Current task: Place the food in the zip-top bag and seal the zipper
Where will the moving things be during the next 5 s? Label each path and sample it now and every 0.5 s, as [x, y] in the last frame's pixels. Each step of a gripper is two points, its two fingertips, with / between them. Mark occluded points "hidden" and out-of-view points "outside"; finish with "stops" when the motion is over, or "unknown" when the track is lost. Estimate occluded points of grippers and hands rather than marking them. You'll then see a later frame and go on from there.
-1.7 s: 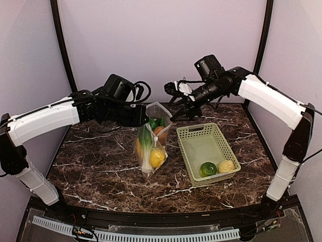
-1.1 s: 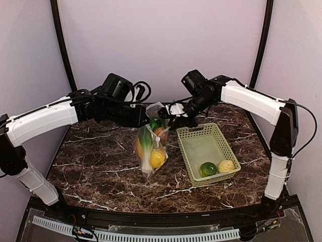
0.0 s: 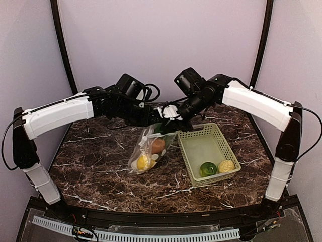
round green lime: [208, 170] [208, 170] [208, 170] [208, 170] [208, 169] [202, 156] [187, 126] [164, 126] [154, 129] [147, 136] [143, 137]
yellow lemon: [145, 162] [150, 163] [151, 163] [151, 163] [152, 163] [152, 163] [152, 163] [152, 163] [153, 162] [147, 167] [148, 165]
green and white bok choy: [151, 145] [152, 145] [152, 145] [151, 145] [151, 145] [151, 146] [151, 146] [151, 147] [150, 147] [147, 150] [146, 148]
orange-yellow mango: [144, 152] [143, 150] [141, 148] [140, 148] [140, 148] [140, 148] [140, 148] [140, 148] [140, 148] [139, 152] [136, 151]
robot's right gripper: [162, 133]/[161, 130] [182, 130]/[177, 118] [210, 161]/[207, 150] [209, 170]/[207, 158] [210, 174]/[208, 163] [206, 165]/[206, 156] [188, 118]/[188, 109] [165, 132]/[166, 123] [153, 130]/[155, 123] [149, 140]/[151, 133] [153, 132]/[156, 125]

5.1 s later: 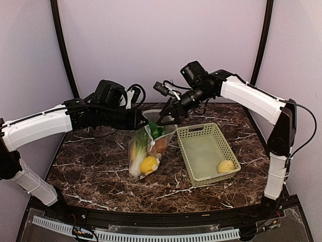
clear polka-dot zip-top bag: [150, 144] [150, 144] [151, 145] [151, 145] [151, 145] [151, 145] [152, 145] [156, 146] [155, 148] [155, 148] [158, 146]
round green lime: [142, 137] [142, 137] [144, 137] [144, 137] [144, 137] [144, 137] [145, 137] [149, 137] [147, 139] stops
pale yellow wrinkled cabbage: [226, 167] [226, 167] [226, 167] [226, 167] [226, 167] [225, 166] [209, 142] [183, 135] [163, 139] [159, 144] [164, 142]
yellow lemon: [149, 165] [149, 165] [150, 165] [150, 165] [150, 165] [150, 165] [150, 166] [152, 167] [145, 164] [141, 162] [144, 163]
brown potato: [159, 146] [159, 146] [161, 147] [161, 147] [161, 147] [161, 147] [161, 147] [165, 149] [162, 154] [160, 156] [163, 155]
green and white bok choy: [146, 147] [146, 147] [147, 148] [147, 148] [147, 148] [147, 148] [148, 148] [152, 150] [151, 150] [152, 150] [156, 150]
robot's left gripper: [148, 121]/[148, 121] [148, 122]/[148, 122] [152, 122]/[152, 122] [152, 122]/[152, 122] [152, 123]/[152, 123] [152, 123]/[152, 123] [154, 123]/[154, 123] [157, 123]/[157, 123] [161, 126]/[161, 126] stops
robot's right gripper: [158, 123]/[160, 115] [198, 125]/[202, 115] [221, 159]/[222, 148] [230, 165]/[229, 155] [230, 168]/[228, 158] [229, 168]/[228, 161] [215, 143]/[215, 136] [185, 125]/[184, 119] [167, 140]/[166, 135] [158, 143]/[160, 138] [176, 123]/[179, 115]

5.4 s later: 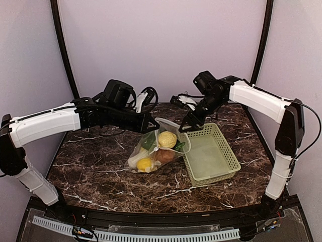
clear polka-dot zip-top bag: [159, 147] [159, 147] [162, 148] [163, 148] [162, 148] [163, 153] [161, 161] [156, 165] [156, 165] [154, 159] [154, 149]
pale yellow wrinkled cabbage: [167, 140] [166, 140] [168, 142] [168, 142] [168, 141] [167, 142] [165, 148] [163, 155] [162, 154] [161, 148] [160, 139]
yellow lemon: [145, 164] [146, 166] [148, 168] [150, 169] [149, 168] [152, 173] [146, 179] [135, 182] [135, 182] [135, 175] [136, 166]
brown potato: [165, 156] [165, 156] [166, 159] [166, 160] [166, 159] [167, 155] [160, 158] [148, 166] [148, 165] [146, 160] [145, 154]
green and white bok choy: [156, 151] [157, 151] [161, 151] [162, 152] [162, 151] [165, 161] [165, 172] [161, 176] [161, 175] [160, 168] [160, 158]
orange-yellow mango: hidden hidden hidden hidden hidden [178, 178] [173, 184] [167, 191] [167, 191] [167, 181] [170, 168]
robot's left gripper: [160, 126]/[160, 126] [156, 126]/[162, 127] [150, 151]/[155, 161] [153, 155]/[156, 161] [155, 154]/[155, 154] [150, 136]/[150, 136] [131, 142]/[131, 142] [128, 144]/[128, 144] [128, 143]/[128, 143] [127, 143]/[127, 143] [126, 137]/[126, 137]
robot's right gripper: [180, 130]/[183, 123] [180, 137]/[180, 137] [181, 135]/[181, 135] [181, 136]/[181, 136] [181, 136]/[181, 136] [186, 118]/[187, 118] [192, 121]/[190, 118] [195, 139]/[191, 133] [186, 147]/[181, 140] [181, 142]/[181, 142] [183, 130]/[183, 130]

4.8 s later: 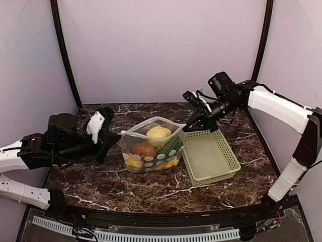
clear polka-dot zip-top bag: [152, 145] [158, 156] [156, 152] [159, 152] [164, 150] stops
pale yellow wrinkled cabbage: [159, 136] [162, 144] [162, 143] [164, 142] stops
yellow lemon: [134, 161] [140, 176] [139, 171] [145, 169] [147, 170] [146, 169] stops
brown potato: [143, 151] [150, 160] [148, 159] [152, 156] [157, 157] stops
green and white bok choy: [158, 155] [163, 165] [162, 160] [166, 157] [167, 159] stops
orange-yellow mango: [168, 163] [173, 178] [170, 169] [175, 167] [175, 167] [173, 168] [172, 169] stops
robot's left gripper: [121, 136]/[121, 136] [130, 137]/[130, 137] [128, 143]/[128, 143] [125, 145]/[125, 145] [138, 141]/[138, 141] [140, 138]/[140, 138] [140, 138]/[140, 138] [139, 138]/[139, 138] [131, 132]/[137, 140] [134, 136]/[137, 140] [137, 138]/[137, 138]
robot's right gripper: [184, 130]/[184, 130] [183, 131]/[183, 131] [186, 136]/[186, 136] [190, 128]/[190, 128] [180, 121]/[176, 113] [153, 137]/[148, 126] [144, 135]/[142, 127] [142, 136]/[141, 133] [142, 136]/[141, 135] stops

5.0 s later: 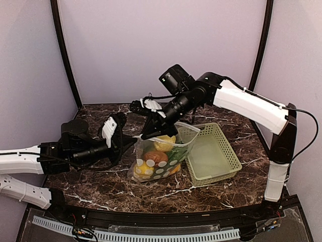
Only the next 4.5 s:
clear polka-dot zip-top bag: [163, 152] [161, 152] [156, 150] [154, 151] [153, 151] [153, 150] [153, 149] [148, 128] [147, 139] [150, 163]
pale yellow wrinkled cabbage: [165, 142] [163, 142] [160, 139] [158, 139] [157, 139] [157, 139] [158, 137] [150, 116] [151, 135] [156, 173]
yellow lemon: [143, 170] [142, 170] [138, 165] [137, 166] [137, 166] [137, 166] [138, 164] [132, 140] [130, 146] [131, 159]
brown potato: [155, 158] [154, 158] [148, 152] [146, 153] [146, 153] [146, 153] [146, 150] [140, 127] [137, 143] [136, 174]
green and white bok choy: [165, 160] [164, 159] [160, 155] [159, 156] [158, 156] [158, 156] [158, 153] [152, 132] [152, 139] [154, 155]
orange-yellow mango: [171, 169] [170, 169] [167, 164] [166, 164] [166, 164] [166, 164] [166, 163] [159, 144] stops
robot's left gripper: [137, 138]/[137, 138] [134, 138]/[134, 138] [127, 137]/[127, 137] [123, 139]/[123, 139] [121, 139]/[121, 139] [122, 140]/[122, 140] [122, 137]/[122, 137] [125, 107]/[125, 107] [121, 127]/[122, 128] [103, 127]/[117, 135]
robot's right gripper: [141, 137]/[141, 136] [143, 134]/[143, 134] [153, 129]/[153, 129] [168, 128]/[168, 128] [178, 126]/[178, 126] [184, 126]/[184, 126] [185, 125]/[185, 124] [171, 102]/[171, 102] [176, 131]/[176, 129] [185, 141]/[182, 130]

